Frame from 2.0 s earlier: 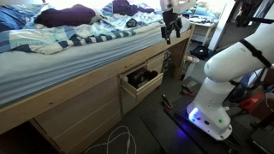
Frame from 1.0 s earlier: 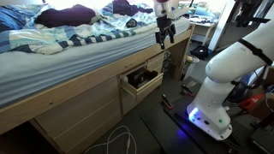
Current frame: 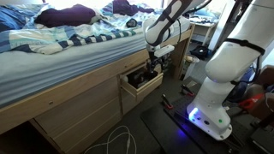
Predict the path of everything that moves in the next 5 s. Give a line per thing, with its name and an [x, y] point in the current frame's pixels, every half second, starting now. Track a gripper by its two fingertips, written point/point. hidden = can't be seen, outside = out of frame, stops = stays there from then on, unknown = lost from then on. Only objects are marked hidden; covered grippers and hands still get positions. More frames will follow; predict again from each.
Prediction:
gripper: [162, 70]/[154, 75] [165, 75]/[156, 80] [162, 74]/[153, 78] [159, 73]/[150, 76] [158, 76]/[149, 79] [157, 76]/[148, 79] [155, 75]/[147, 77] [155, 76]/[147, 79] [153, 77]/[145, 79] [151, 77]/[143, 79] [149, 77]/[141, 79]

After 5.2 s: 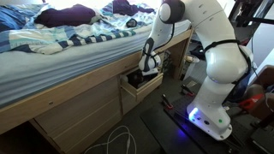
dark rolled socks: [140, 79] [140, 79] [140, 79] [140, 79] [140, 79] [140, 79] [141, 79] [143, 78] [144, 76] [146, 73] [147, 71]
gripper: [149, 78]/[141, 80] [148, 79]/[140, 81] [148, 80]/[140, 81] [148, 80]/[140, 81] [146, 81]/[142, 81] [145, 81]/[144, 81] [147, 81]/[146, 81] [149, 80]/[148, 80] [150, 77]/[149, 77] [153, 74]/[151, 74] [154, 73]/[153, 73]

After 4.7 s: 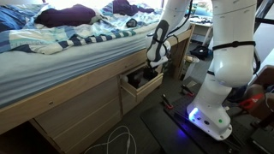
dark rolled socks: [147, 71] [147, 71] [150, 67] [153, 56] [153, 48] [154, 42] [154, 40] [154, 31] [151, 21] [148, 16] [145, 16]
gripper: [153, 72]/[152, 73] [154, 73]/[153, 73] [155, 68]/[154, 69] [158, 57]/[157, 58] [159, 50]/[158, 51] [159, 44]/[158, 44] [159, 42]/[158, 43] [158, 36]/[157, 36] [157, 22]/[156, 22] [150, 18]/[148, 18] [148, 19]/[147, 19]

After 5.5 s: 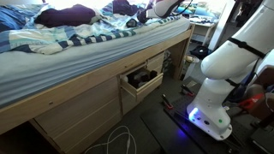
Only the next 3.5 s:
dark rolled socks: [142, 17] [141, 18] [138, 19] [138, 21] stops
gripper: [146, 21]/[145, 21] [145, 23]/[144, 22] [142, 23]/[141, 22] [144, 23]/[138, 22] [146, 16]/[136, 14] [143, 14]/[132, 13] [142, 21]/[131, 20] [150, 26]/[139, 26]

